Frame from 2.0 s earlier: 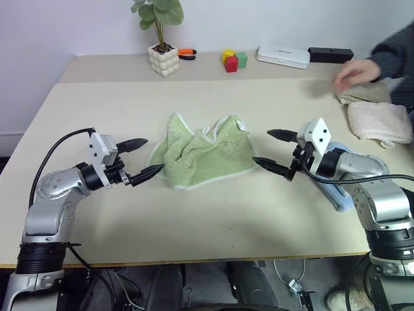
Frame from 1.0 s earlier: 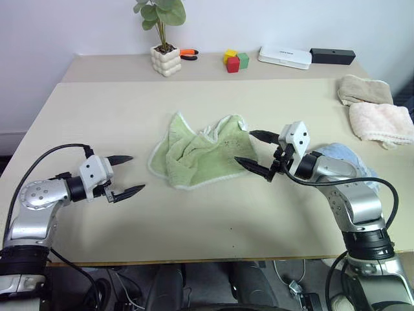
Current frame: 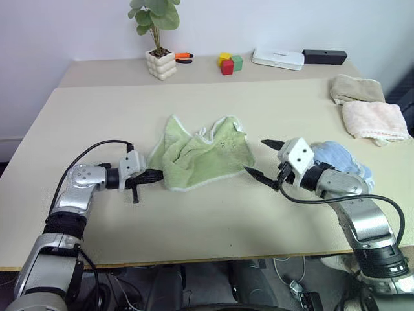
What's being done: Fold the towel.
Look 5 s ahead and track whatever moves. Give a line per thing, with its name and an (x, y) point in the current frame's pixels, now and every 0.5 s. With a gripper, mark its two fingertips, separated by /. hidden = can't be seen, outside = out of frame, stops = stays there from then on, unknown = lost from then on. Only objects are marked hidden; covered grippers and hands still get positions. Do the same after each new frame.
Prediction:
green towel: (199, 155) (192, 156) (189, 155) (187, 117) (185, 79) (190, 104) (199, 154) (201, 184) (197, 173) (198, 169) (198, 168)
left gripper: (163, 172)/(164, 177) (146, 175)/(149, 178) (146, 175)/(149, 179) (131, 132)/(133, 135) (116, 89)/(117, 92) (116, 118)/(118, 121) (120, 180)/(122, 184) (118, 212)/(120, 217) (125, 168)/(128, 172) (129, 155)/(134, 161) (124, 143)/(138, 165)
right gripper: (261, 141)/(244, 167) (240, 150)/(233, 178) (237, 157)/(236, 161) (249, 115)/(248, 119) (261, 73)/(260, 77) (263, 115)/(262, 119) (278, 176)/(277, 180) (285, 199)/(284, 204) (272, 160)/(271, 165) (265, 146)/(263, 154) (266, 122)/(258, 151)

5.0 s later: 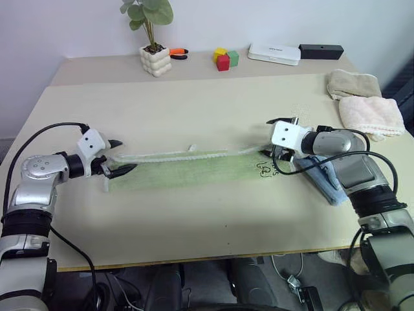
green towel: (198, 168) (199, 167) (199, 166) (201, 166) (204, 166) (206, 166) (206, 166) (204, 165) (202, 165) (205, 163) (209, 163)
left gripper: (124, 143)/(138, 165) (135, 129)/(143, 138) (153, 142)/(156, 142) (142, 150)/(153, 154) (124, 141)/(146, 151) (143, 134)/(158, 155) (152, 135)/(165, 160) (151, 136)/(165, 160) (150, 134)/(164, 158) (151, 135)/(165, 159) (156, 137)/(168, 161)
right gripper: (266, 122)/(258, 151) (252, 114)/(247, 126) (241, 131)/(238, 133) (259, 139)/(249, 141) (275, 131)/(254, 134) (293, 175)/(274, 171) (287, 173)/(278, 168) (281, 162)/(277, 161) (276, 152)/(272, 152) (282, 149)/(279, 149) (288, 151)/(285, 151)

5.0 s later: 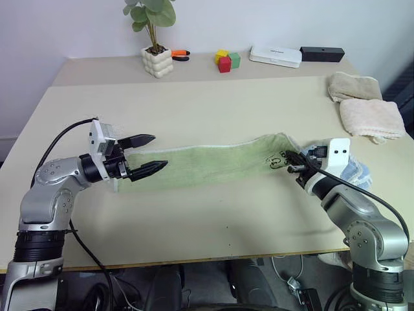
green towel: (209, 163) (208, 165) (207, 165) (206, 165) (206, 165) (204, 164) (196, 163) (184, 163) (178, 166) (173, 167) (173, 167)
left gripper: (156, 137)/(168, 161) (157, 135)/(169, 159) (157, 135)/(169, 159) (157, 135)/(169, 159) (157, 135)/(170, 159) (157, 135)/(170, 159) (154, 139)/(167, 163) (148, 144)/(160, 169) (145, 146)/(158, 171) stops
right gripper: (288, 151)/(285, 151) (285, 154)/(282, 154) (282, 155)/(279, 155) (280, 155)/(278, 155) (280, 154)/(277, 154) (276, 152)/(274, 152) (254, 148)/(251, 149) (219, 149)/(214, 156) (200, 154)/(189, 173) (179, 163)/(167, 192) (187, 161)/(181, 177)

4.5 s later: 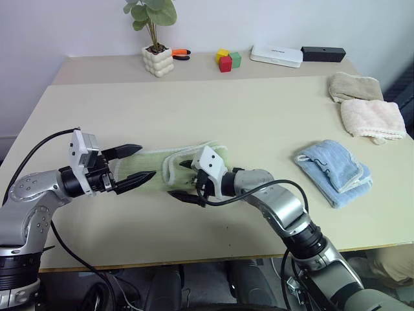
green towel: (173, 167) (173, 167) (173, 167) (173, 167) (173, 167) (175, 167) (179, 167) (185, 167) (194, 163) (213, 162) (223, 163)
left gripper: (143, 146)/(157, 171) (145, 147)/(159, 172) (148, 148)/(161, 172) (149, 154)/(163, 177) (120, 155)/(140, 162) (115, 183)/(131, 178) (136, 186)/(142, 177) (142, 174)/(144, 170) (158, 148)/(160, 147) (215, 162)/(217, 163) (241, 171)/(247, 178)
right gripper: (179, 163)/(167, 192) (187, 161)/(181, 177) (196, 159)/(195, 161) (202, 150)/(185, 170) (226, 121)/(210, 147) (233, 125)/(221, 155) (230, 128)/(218, 157) (237, 128)/(224, 157) (262, 127)/(246, 153) (282, 126)/(263, 150) (295, 122)/(272, 145)

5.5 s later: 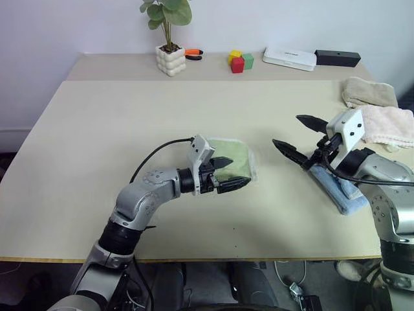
green towel: (222, 163) (222, 163) (222, 163) (218, 164) (217, 163) (217, 163) (219, 163) (222, 163) (223, 159) (137, 125) (95, 142)
left gripper: (234, 161)/(252, 179) (207, 122)/(220, 126) (212, 119)/(215, 119) (205, 142)/(208, 143) (191, 136)/(207, 137) (171, 136)/(191, 142) (184, 159)/(198, 162) (202, 172)/(212, 170) (206, 165)/(209, 163) (135, 133)/(136, 130) (98, 152)/(99, 147)
right gripper: (296, 116)/(272, 139) (283, 110)/(265, 121) (240, 130)/(237, 132) (246, 144)/(243, 146) (270, 140)/(243, 145) (287, 102)/(257, 113) (284, 120)/(260, 141) (290, 138)/(270, 167) (291, 143)/(270, 171) (274, 135)/(257, 163) (267, 135)/(253, 163)

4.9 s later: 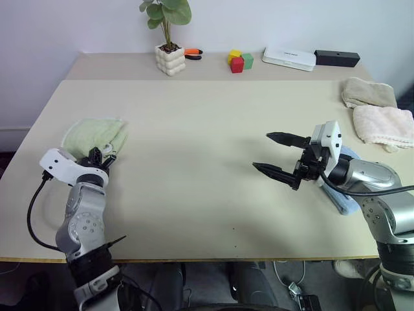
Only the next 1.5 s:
green towel: (94, 141) (96, 147) (101, 147) (103, 147)
left gripper: (95, 150)/(96, 147) (109, 160)/(113, 149) (130, 147)/(149, 145) (141, 127)/(164, 134)
right gripper: (266, 135)/(252, 163) (272, 134)/(258, 161) (279, 130)/(266, 157) (285, 130)/(272, 155)

